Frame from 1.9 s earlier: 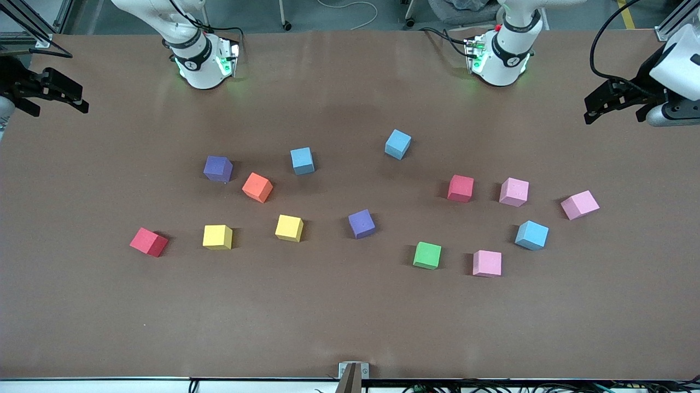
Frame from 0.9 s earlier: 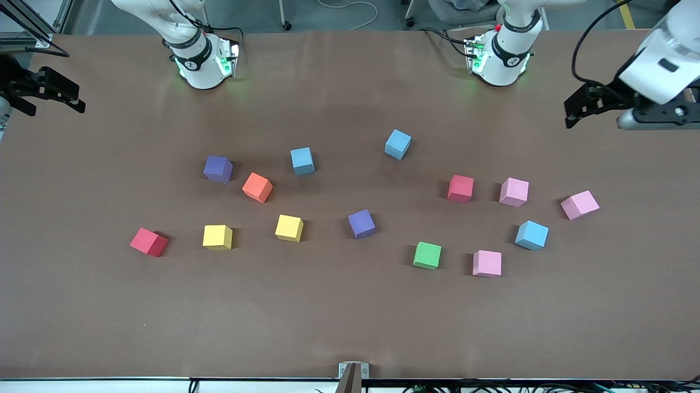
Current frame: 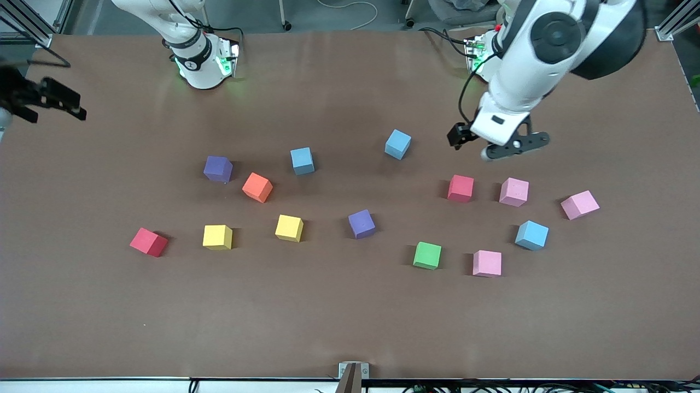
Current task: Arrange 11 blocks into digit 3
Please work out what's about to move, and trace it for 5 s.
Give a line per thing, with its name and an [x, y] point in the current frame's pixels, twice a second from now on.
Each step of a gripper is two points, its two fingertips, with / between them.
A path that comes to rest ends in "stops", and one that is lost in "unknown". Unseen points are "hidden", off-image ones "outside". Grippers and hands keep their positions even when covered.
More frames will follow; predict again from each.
light blue cube: [398, 144] [398, 144] [398, 144] [398, 144] [398, 144] [398, 144] [395, 146] [377, 153] [354, 148] stops
robot's left gripper: [457, 147]/[492, 138] [419, 148]/[445, 132] [411, 149]/[426, 126] [395, 148]/[406, 125] [393, 149]/[404, 126] [393, 149]/[403, 128] [393, 153]/[401, 139] [371, 155]/[383, 144] [347, 145]/[362, 138] [345, 146]/[362, 143] [345, 144]/[362, 144]
robot's right gripper: [39, 119]/[84, 116] [61, 169]/[102, 168] [111, 162]/[146, 178] [190, 143]/[214, 171] [205, 133]/[222, 164] [226, 139]/[236, 167] [271, 146]/[279, 172] [281, 150]/[290, 175] [292, 144]/[301, 168] stops

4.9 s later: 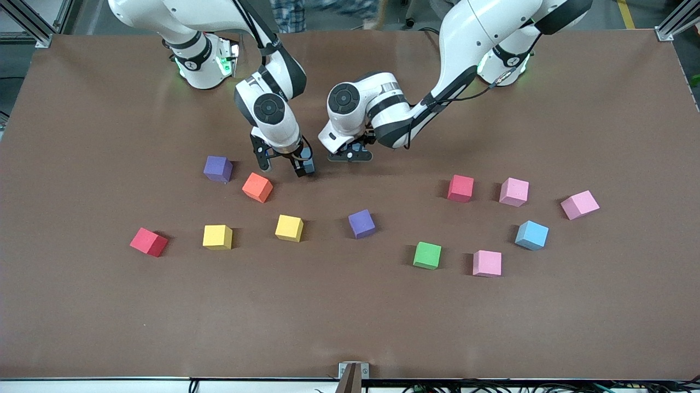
light blue cube: [302, 160] [302, 161] [301, 163] [302, 162] [306, 158] [308, 157] [308, 155] [310, 153] [321, 145] [327, 144] [331, 144]
robot's left gripper: [345, 144]/[362, 144] [345, 147]/[362, 148] [345, 147]/[362, 146] [345, 147]/[362, 146] [345, 146]/[362, 145] [341, 145]/[364, 143] [341, 150]/[368, 147] [366, 189]/[396, 183] [378, 225]/[408, 218] [363, 239]/[390, 227] [355, 240]/[381, 227]
robot's right gripper: [293, 149]/[301, 171] [295, 153]/[301, 169] [292, 157]/[294, 173] [296, 154]/[298, 170] [301, 149]/[302, 165] [302, 148]/[304, 163] [301, 146]/[303, 162] [302, 146]/[304, 161] [316, 136]/[317, 152] [324, 135]/[325, 150] [326, 136]/[327, 151]

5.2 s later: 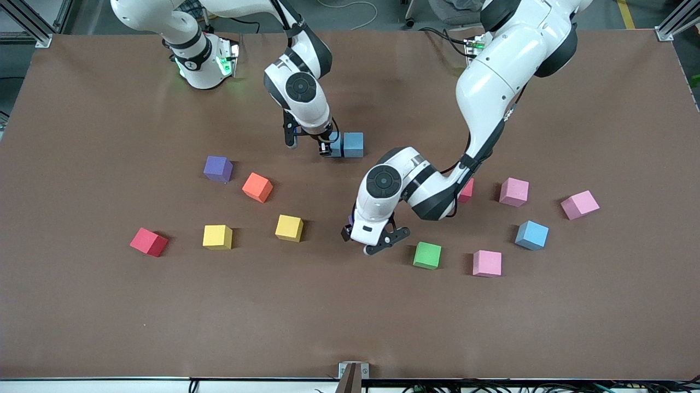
purple cube: [361, 224] hidden hidden [391, 222] [388, 190] [390, 161] [382, 149] [379, 143] [377, 145] stops
robot's left gripper: [352, 237]/[378, 225] [354, 234]/[370, 225] [369, 232]/[382, 221] [398, 235]/[403, 218] [403, 196]/[400, 181] [397, 163]/[394, 149] [388, 151]/[386, 138] [386, 149]/[383, 136] [385, 154]/[383, 140] stops
robot's right gripper: [326, 136]/[328, 151] [327, 138]/[329, 153] [328, 138]/[330, 153] [329, 137]/[331, 153] [326, 135]/[330, 156] [320, 133]/[325, 157] [319, 128]/[324, 154] [299, 137]/[310, 163] [276, 153]/[297, 173] [254, 172]/[277, 188] [241, 181]/[265, 194]

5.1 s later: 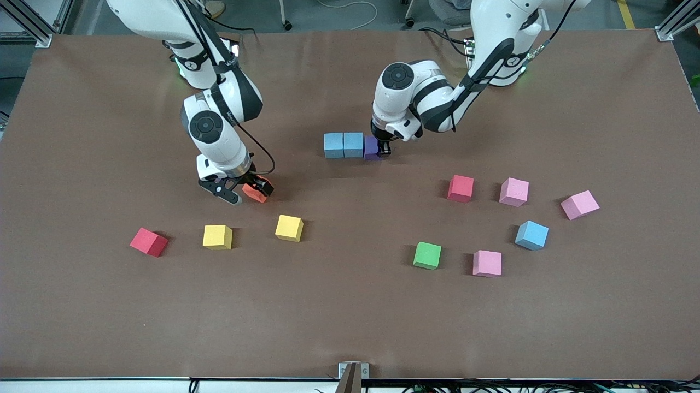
orange cube: [257, 188] [257, 188] [258, 187] [271, 183] [299, 175] [315, 171] hidden hidden hidden hidden hidden
robot's left gripper: [380, 154]/[378, 141] [379, 155]/[376, 141] [380, 159]/[376, 135] [375, 157]/[372, 132] [383, 160]/[381, 134] [407, 184]/[405, 156] [434, 212]/[438, 181] [460, 231]/[473, 199] [498, 241]/[521, 214] [504, 240]/[532, 218] [510, 241]/[541, 221]
robot's right gripper: [242, 181]/[265, 194] [241, 182]/[264, 194] [248, 187]/[263, 193] [261, 186]/[277, 190] [290, 176]/[308, 176] [309, 174]/[327, 174] [319, 173]/[336, 173] [322, 169]/[339, 170] stops

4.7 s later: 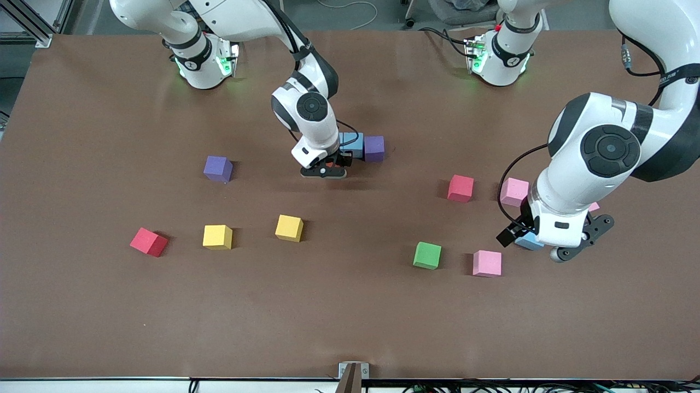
robot's left gripper: [505, 241]/[534, 219] [515, 242]/[547, 223] [530, 232]/[568, 219] [541, 235]/[578, 225] [501, 256]/[531, 244] [456, 264]/[473, 238] [448, 267]/[455, 238] [440, 270]/[445, 241] [435, 271]/[441, 241] [430, 268]/[436, 240] [428, 263]/[432, 245]
robot's right gripper: [324, 168]/[341, 168] [324, 168]/[341, 169] [324, 168]/[341, 168] [324, 168]/[341, 169] [324, 168]/[341, 168] [325, 168]/[341, 168] [323, 168]/[342, 168] [317, 168]/[343, 168] [318, 169]/[345, 169] [310, 169]/[339, 171] [284, 192]/[313, 197]

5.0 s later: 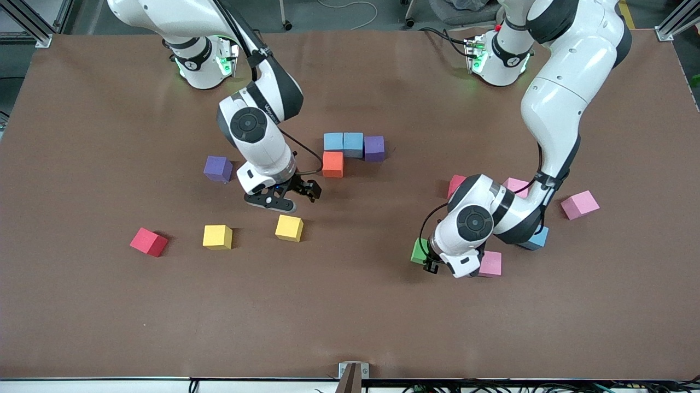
green cube: [424, 252] [430, 250] [439, 242] [455, 232] [456, 227] stops
yellow cube: [289, 228] [289, 228] [289, 228] [289, 228] [291, 228] [307, 220] [321, 209] [327, 199] [330, 193] stops
robot's left gripper: [427, 263]/[432, 245] [434, 262]/[439, 245] [443, 257]/[448, 238] [464, 243]/[470, 223] [463, 239]/[469, 219] stops
robot's right gripper: [283, 193]/[312, 199] [269, 217]/[298, 223] [274, 225]/[302, 231] [276, 227]/[298, 231] [281, 227]/[295, 231] [293, 221]/[308, 224] [314, 207]/[329, 208] [317, 198]/[332, 199] [320, 192]/[335, 193] stops

